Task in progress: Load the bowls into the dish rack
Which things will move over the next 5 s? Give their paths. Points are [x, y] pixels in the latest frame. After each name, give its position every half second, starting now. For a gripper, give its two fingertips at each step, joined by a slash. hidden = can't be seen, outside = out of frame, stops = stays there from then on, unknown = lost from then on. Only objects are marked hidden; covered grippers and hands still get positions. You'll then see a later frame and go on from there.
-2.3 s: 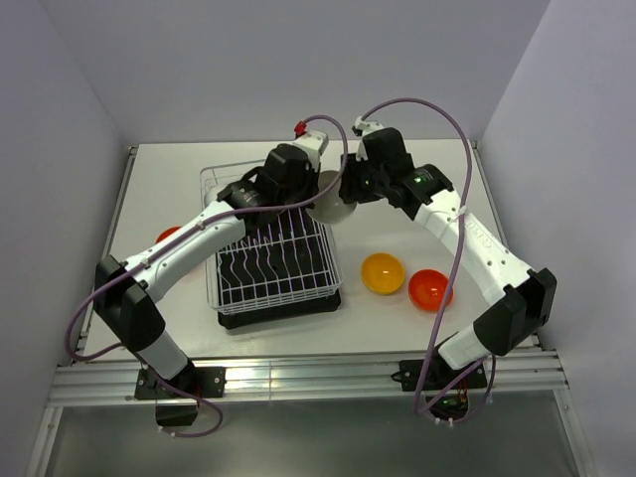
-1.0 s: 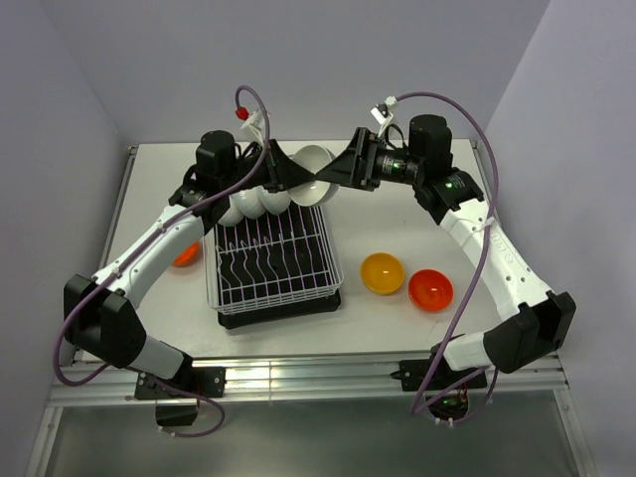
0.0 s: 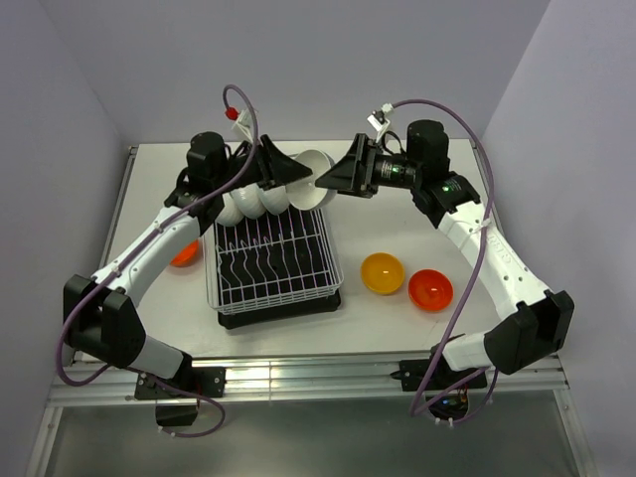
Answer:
white bowl: [311, 180] [318, 167] [314, 167] [309, 170] [302, 179] [298, 184] stops
robot's left gripper: [304, 173]/[311, 171] [277, 167]/[290, 161] [247, 160]/[262, 153] [225, 163]/[241, 155] [215, 167]/[231, 158] [209, 171]/[224, 161] [207, 172]/[222, 163] [207, 172]/[222, 163] [207, 172]/[221, 163] [206, 175]/[222, 166] [165, 193]/[190, 190]
robot's right gripper: [317, 181]/[329, 186] [319, 168]/[337, 173] [307, 168]/[332, 168] [296, 173]/[322, 167] [290, 185]/[316, 174] [286, 190]/[309, 175] [287, 198]/[309, 181] [288, 198]/[309, 181] [284, 199]/[310, 179] [279, 190]/[307, 169] [323, 155]/[357, 139]

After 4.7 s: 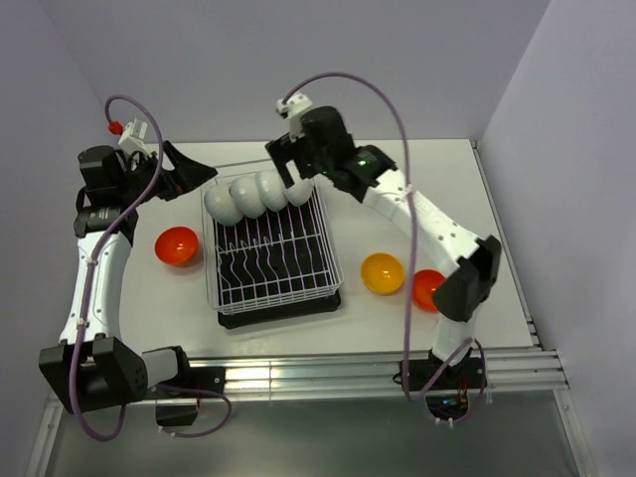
orange bowl: [177, 246] [177, 246] [177, 246] [177, 246] [175, 249] [179, 232] [202, 210] [252, 241] [254, 252] [258, 238] [273, 223]
robot's left gripper: [196, 178]/[214, 170] [155, 210]/[183, 213] [148, 248]/[168, 251] [148, 254]/[165, 252] [160, 251]/[163, 250] [167, 229]/[167, 229] [201, 204]/[201, 204] [255, 243]/[255, 243] [256, 251]/[256, 251] [251, 217]/[251, 217] [262, 209]/[262, 209]
robot's right gripper: [282, 169]/[313, 148] [342, 169]/[374, 156] [345, 197]/[374, 184] [345, 199]/[374, 187] [340, 201]/[368, 191] [318, 192]/[343, 184] [298, 197]/[319, 163] [322, 240]/[323, 193] [296, 275]/[286, 230] [299, 205]/[316, 183] [285, 209]/[302, 194]

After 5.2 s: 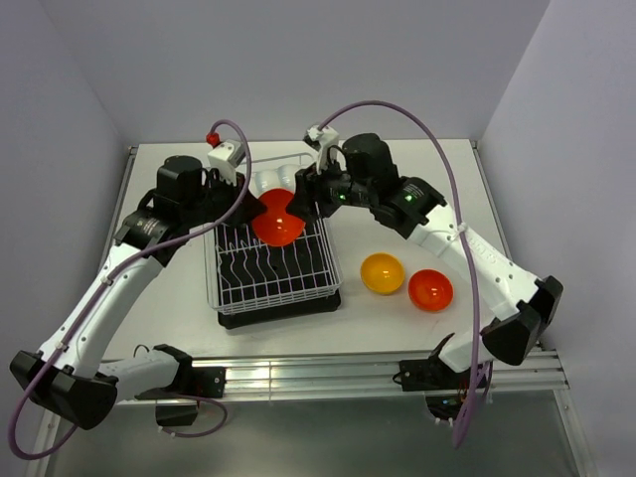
orange bowl: [278, 218] [291, 222] [302, 243] [312, 264] [321, 255] [320, 259] [319, 261] [314, 263] [303, 263] [270, 251] [243, 255]
robot's left gripper: [265, 206]/[265, 206] [257, 188]/[285, 201] [248, 178]/[270, 221] [299, 238]/[291, 283] [323, 262]/[308, 296] [323, 259]/[310, 286] [322, 262]/[308, 286] [319, 260]/[307, 282] [305, 263]/[300, 291] [262, 236]/[277, 259] [234, 251]/[252, 260]
robot's right gripper: [286, 208]/[302, 196] [298, 207]/[298, 206] [302, 235]/[303, 234] [314, 259]/[314, 259] [321, 255]/[322, 255] [319, 260]/[319, 260] [317, 263]/[318, 263] [315, 263]/[320, 264] [314, 224]/[328, 223] [336, 198]/[352, 199] [336, 203]/[352, 204]

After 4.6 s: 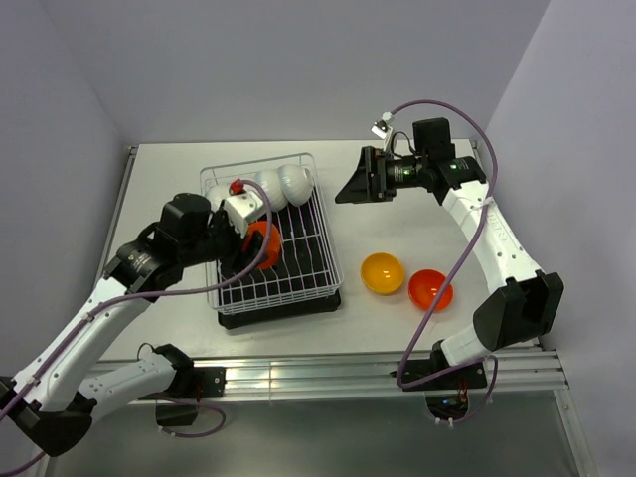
orange bowl: [258, 245] [237, 259] [226, 260] [227, 263] [235, 268] [241, 272] [243, 272] [239, 268] [236, 269] [236, 275] [239, 280]
robot's left gripper: [251, 237]/[268, 255] [228, 254]/[247, 261] [220, 252]/[239, 258] [222, 253]/[240, 259] [233, 258]/[249, 265] [238, 263]/[255, 269] [240, 263]/[256, 269] [235, 258]/[251, 266] [234, 261]/[249, 267] stops
robot's right gripper: [336, 198]/[352, 199] [336, 203]/[352, 204] [337, 207]/[353, 208] [337, 208]/[353, 209] [337, 210]/[353, 211] stops

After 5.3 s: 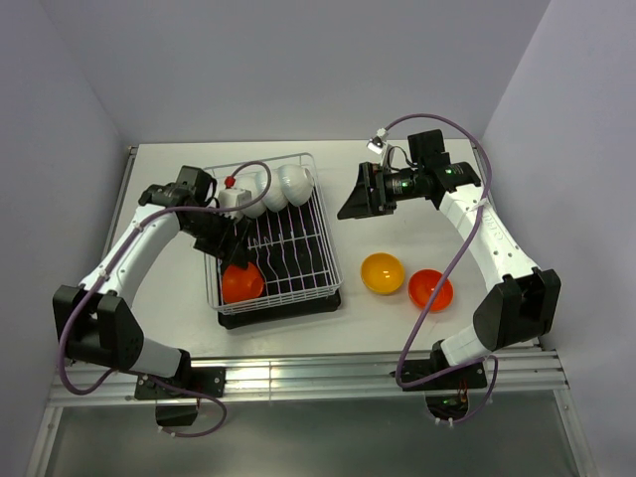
yellow bowl: [383, 273] [383, 273] [383, 273] [383, 273] [381, 272] [379, 270] [382, 256] [369, 254] [355, 271] [347, 283] [345, 285]
robot's left gripper: [225, 257]/[248, 266] [217, 249]/[239, 261] [220, 229]/[243, 244] [238, 215]/[257, 233] [255, 220]/[271, 243] [260, 220]/[275, 246] [278, 202]/[289, 243] [313, 229]/[307, 267] [337, 270]/[321, 293] [344, 281]/[325, 298] [344, 286]/[329, 300]
robot's right gripper: [338, 215]/[354, 215] [340, 218]/[356, 216] [344, 224]/[363, 220] [376, 246]/[398, 236] [392, 262]/[406, 256] [395, 265]/[395, 265] [399, 248]/[399, 248] [380, 249]/[380, 249] [362, 268]/[362, 268] [354, 279]/[354, 279] [351, 281]/[351, 281]

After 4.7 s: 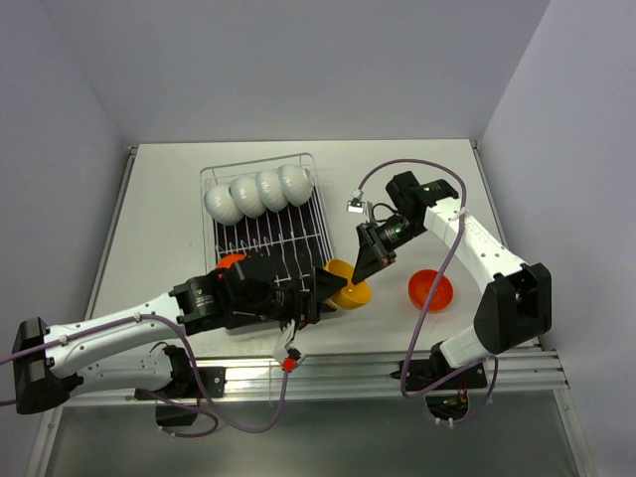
yellow bowl: [346, 284] [344, 285] [334, 286] [299, 240] [273, 243] [270, 263] [263, 273] [264, 279] stops
robot's left gripper: [346, 283]/[327, 300] [345, 284]/[329, 301] [334, 272]/[324, 300] [291, 222]/[301, 249] [264, 231]/[278, 244] [263, 252]/[277, 261] [254, 264]/[270, 272] [258, 267]/[275, 275] [258, 267]/[276, 276] [255, 262]/[279, 274] [248, 254]/[273, 267]
robot's right gripper: [353, 281]/[353, 281] [349, 282]/[353, 280] [364, 223]/[378, 221] [373, 209]/[389, 208] [373, 216]/[388, 216] [373, 221]/[388, 220] stops

